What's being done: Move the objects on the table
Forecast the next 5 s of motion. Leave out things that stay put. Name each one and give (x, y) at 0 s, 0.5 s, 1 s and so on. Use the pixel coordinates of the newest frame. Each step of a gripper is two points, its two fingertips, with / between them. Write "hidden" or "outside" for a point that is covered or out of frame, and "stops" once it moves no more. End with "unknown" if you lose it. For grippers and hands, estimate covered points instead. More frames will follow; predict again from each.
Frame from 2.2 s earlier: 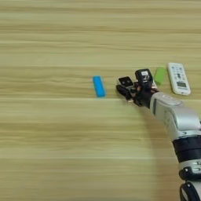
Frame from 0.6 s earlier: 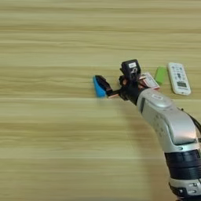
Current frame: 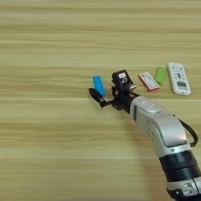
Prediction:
blue rectangular block: (99, 86) (99, 86) (99, 86) (99, 86) (99, 86) (98, 86) (98, 85) (98, 85) (98, 85) (110, 78) (122, 71)
black robot gripper: (89, 89)/(116, 77) (90, 91)/(115, 79) (91, 92)/(114, 81) (92, 93)/(113, 82) (92, 94)/(112, 84) (95, 93)/(108, 86) (98, 93)/(106, 88) (98, 93)/(106, 88) (98, 93)/(106, 88) (109, 86)/(118, 82) (121, 78)/(130, 75)

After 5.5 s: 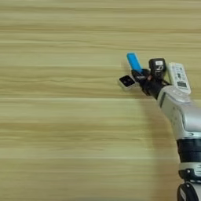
blue rectangular block: (135, 64) (150, 71) (153, 73) stops
black robot gripper: (132, 71)/(142, 69) (146, 77)/(156, 76) (150, 79)/(160, 78) (146, 79)/(163, 77) (142, 79)/(168, 76) (144, 75)/(173, 71) (157, 68)/(188, 66) (169, 65)/(199, 63) (170, 73)/(199, 71) (171, 78)/(199, 76) (169, 81)/(198, 78)

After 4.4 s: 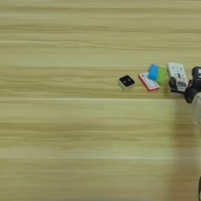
white remote control: (179, 79) (179, 79) (179, 79) (178, 79) (178, 79) (178, 79) (178, 79) (177, 78) (176, 77) (179, 69) (149, 60)
black robot gripper: (172, 78)/(199, 75) (170, 80)/(198, 77) (167, 82)/(196, 79) (164, 81)/(193, 77) (164, 80)/(192, 77) (165, 80)/(190, 78) (168, 81)/(186, 80) (167, 80)/(185, 79) (166, 80)/(184, 79) (170, 73)/(188, 72) (141, 66)/(160, 64)

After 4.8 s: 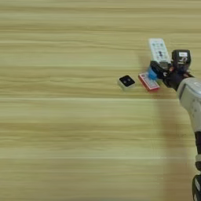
white remote control: (161, 57) (126, 67) (111, 78) (108, 86) (107, 86) stops
black robot gripper: (152, 62)/(171, 61) (119, 74)/(138, 70) (105, 86)/(123, 80) (103, 94)/(119, 87) (102, 94)/(118, 87) (102, 94)/(118, 87) (101, 95)/(117, 87) (101, 94)/(116, 86) (100, 94)/(117, 85) (96, 95)/(121, 81) (97, 93)/(123, 79)

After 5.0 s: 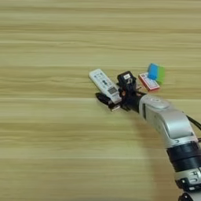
small black-topped clear box: (128, 81) (128, 81) (128, 81) (128, 81) (128, 81) (128, 81) (128, 81) (127, 81) (125, 82) (123, 80) (123, 80)
black robot gripper: (96, 94)/(122, 79) (110, 77)/(137, 68) (119, 73)/(146, 66) (119, 76)/(146, 69) (118, 79)/(144, 71) (116, 81)/(143, 73) (116, 82)/(142, 74) (116, 84)/(138, 76) (116, 85)/(134, 78) (117, 84)/(131, 81) (118, 84)/(131, 81)

